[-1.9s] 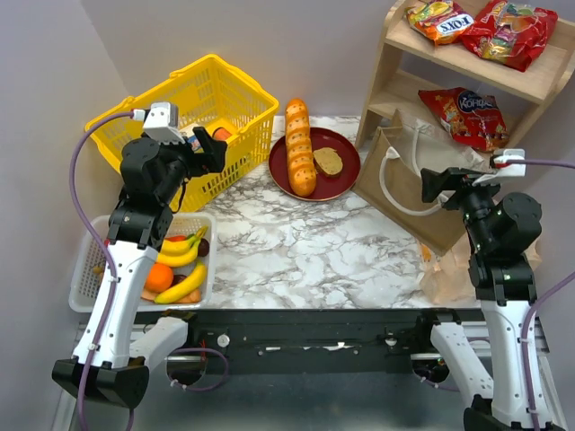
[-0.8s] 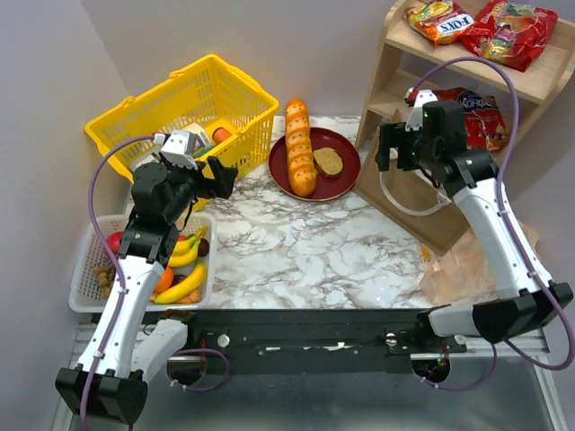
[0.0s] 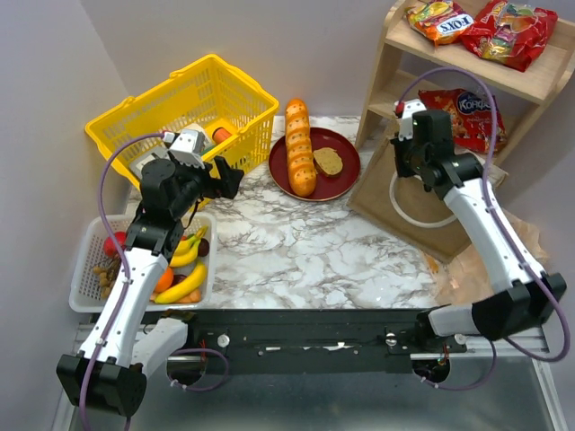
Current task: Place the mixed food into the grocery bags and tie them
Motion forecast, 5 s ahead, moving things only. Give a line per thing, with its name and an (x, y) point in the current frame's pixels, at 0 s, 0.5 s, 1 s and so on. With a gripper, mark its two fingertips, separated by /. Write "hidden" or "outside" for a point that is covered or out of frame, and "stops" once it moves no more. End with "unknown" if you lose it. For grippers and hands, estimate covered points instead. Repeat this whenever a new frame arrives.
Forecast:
brown tote bag with white handles: (424, 190) (396, 215) (375, 216) (367, 216) (350, 221) (325, 229) (311, 231) (303, 227) (301, 223) stops
pale orange plastic bag: (477, 259) (464, 261) (451, 259) (445, 257) (432, 254) (411, 249) (403, 251) (404, 252) (415, 252) (427, 251) (428, 251)
robot's left gripper: (213, 165)/(242, 170) (227, 165)/(253, 171) (282, 179)/(300, 182) (308, 170)/(327, 175) (321, 195)/(321, 195) (280, 181)/(280, 181) (250, 195)/(250, 195) (242, 191)/(242, 191) (235, 185)/(235, 185) (249, 186)/(249, 186) (250, 188)/(250, 188)
robot's right gripper: (400, 162)/(400, 162) (357, 202)/(357, 202) (323, 214)/(323, 214) (318, 218)/(318, 218) (317, 209)/(337, 190) (362, 145)/(397, 134) (343, 192)/(366, 193) (366, 209)/(390, 222) (404, 212)/(430, 225) (390, 160)/(423, 165) (430, 122)/(467, 121)

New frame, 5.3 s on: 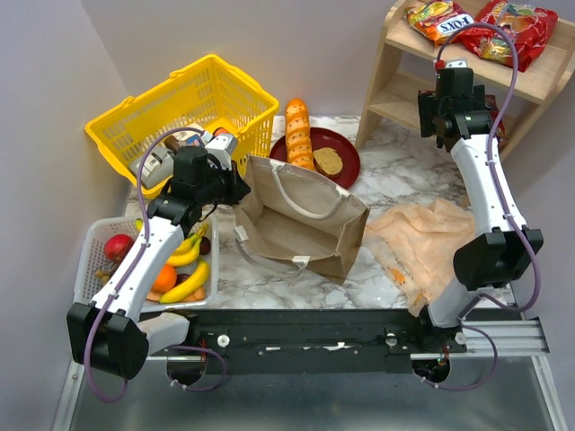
brown tote bag with white handles: (300, 219) (300, 219) (295, 227) (291, 234) (293, 228) (298, 221) (302, 218) (305, 214) stops
red snack bag with blue logo: (466, 119) (461, 120) (380, 146) (307, 173) (292, 176) (286, 178) (295, 196) (305, 216) (306, 220) stops
robot's right gripper: (437, 128)/(474, 123) (440, 128)/(440, 128) (393, 125)/(393, 125) (330, 138)/(330, 138) (313, 139)/(313, 139) (310, 137)/(310, 137) (295, 190)/(295, 190) (322, 193)/(322, 193) (291, 210)/(318, 197) (412, 60)/(456, 61) (502, 54)/(543, 65)

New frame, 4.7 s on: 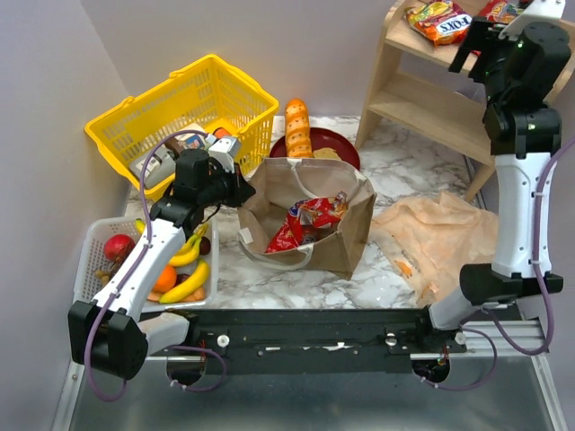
red assorted candy bag: (509, 33) (510, 33) (512, 32) (491, 43) (379, 89) (305, 177) (282, 206) stops
robot's right gripper: (462, 45)/(506, 51) (502, 54)/(541, 65) (513, 55)/(521, 57) (515, 41)/(515, 41) (405, 85)/(405, 85) (305, 188)/(313, 181) (375, 56)/(414, 45) (433, 47)/(466, 50) (426, 39)/(456, 41) (434, 30)/(448, 33) (439, 31)/(439, 31)

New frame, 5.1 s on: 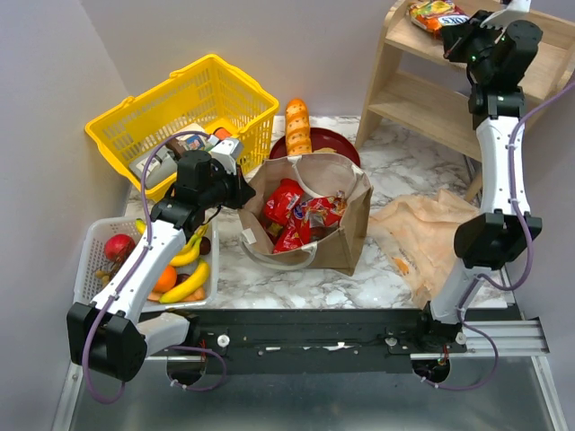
brown tote bag with white handles: (306, 213) (306, 213) (306, 213) (306, 213) (306, 213) (306, 213) (306, 213) (306, 213) (304, 203) (309, 205) (321, 195)
red snack bag with blue logo: (307, 223) (307, 223) (307, 223) (307, 223) (307, 223) (307, 223) (308, 223) (308, 224) (310, 222) (317, 224) (335, 211)
red assorted candy bag: (281, 207) (281, 207) (281, 207) (281, 207) (281, 207) (281, 207) (281, 207) (281, 207) (279, 202) (280, 203) (289, 197)
orange Fox's candy bag: (438, 17) (440, 22) (438, 20) (437, 18) (429, 21) (369, 85) (306, 184) (290, 212) (298, 211) (307, 214) (320, 204)
robot's left gripper: (254, 191)/(254, 191) (254, 191)/(254, 191) (254, 191)/(254, 191) (254, 191)/(254, 191) (254, 191)/(254, 191) (255, 191)/(255, 191) (255, 190)/(255, 190) (254, 189)/(254, 189) (254, 189)/(254, 189) (258, 178)/(258, 178) (269, 187)/(269, 187)
robot's right gripper: (441, 28)/(441, 28) outside (427, 37)/(461, 37) (425, 36)/(455, 35) (441, 38)/(441, 38) (397, 87)/(397, 87) (311, 193)/(332, 177) (344, 181)/(374, 175) (342, 216)/(342, 216) (362, 205)/(362, 205) (375, 186)/(375, 186)

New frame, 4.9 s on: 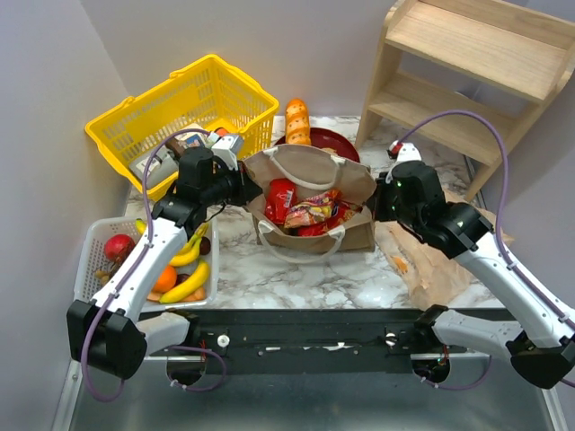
brown tote bag with white handles: (311, 201) (360, 170) (380, 170) (393, 175) (396, 174) stops
red snack bag with blue logo: (327, 219) (368, 176) (386, 179) (398, 182) (397, 182) (397, 182) (397, 182) (396, 185) (396, 186) (396, 183) (396, 177)
red assorted candy bag: (280, 202) (327, 177) (353, 174) (368, 173) (368, 175) (368, 176) (368, 175) (369, 177) (369, 178) (372, 176) (373, 171)
orange Fox's candy bag: (311, 209) (357, 182) (381, 180) (395, 183) (395, 184) (394, 184) (394, 184) (394, 184) (394, 184) (394, 182) (394, 179)
robot's left gripper: (262, 189)/(262, 189) (312, 164)/(312, 164) (349, 157)/(349, 157) (355, 159)/(355, 159) (355, 156)/(355, 156) (332, 133)/(356, 139) (327, 143)/(349, 149) (351, 159)/(364, 162) (353, 166)/(369, 172) (361, 166)/(361, 166) (359, 157)/(359, 157)
robot's right gripper: (370, 199)/(370, 199) (418, 152)/(418, 152) (438, 145)/(438, 145) (427, 147)/(463, 155) (379, 222)/(401, 231) (381, 227)/(406, 242) (385, 227)/(410, 242) (396, 209)/(423, 216) (384, 239)/(408, 244) (373, 249)/(398, 260) (380, 238)/(406, 253)

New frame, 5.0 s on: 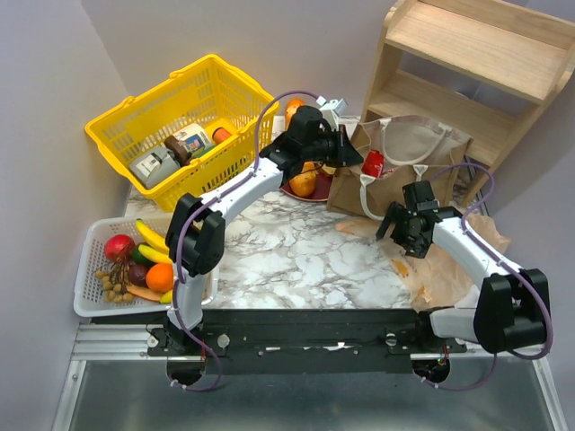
brown tote bag with white handles: (398, 171) (398, 171) (398, 171) (398, 171) (396, 174) (393, 178) (391, 182) (388, 188) (387, 189) (388, 190) (391, 193)
pale orange plastic bag: (434, 253) (436, 255) (436, 255) (435, 256) (422, 266) (393, 279) (360, 277) (320, 274) (304, 260) (300, 253) (283, 237)
robot's left gripper: (359, 157)/(359, 157) (361, 159)/(361, 159) (360, 159)/(360, 159) (360, 158)/(360, 158) (360, 157)/(360, 157) (358, 155)/(358, 155) (342, 146)/(353, 148) (268, 133)/(296, 135) (236, 198)/(264, 206) (267, 221)/(273, 223) (248, 216)/(248, 216)
robot's right gripper: (380, 238)/(406, 253) (387, 244)/(412, 259) (378, 250)/(403, 263) (383, 257)/(395, 264) (376, 262)/(376, 262) (344, 265)/(344, 265) (313, 249)/(313, 249) (287, 229)/(287, 229) (276, 203)/(276, 203) (278, 203)/(278, 203) (302, 194)/(325, 195)

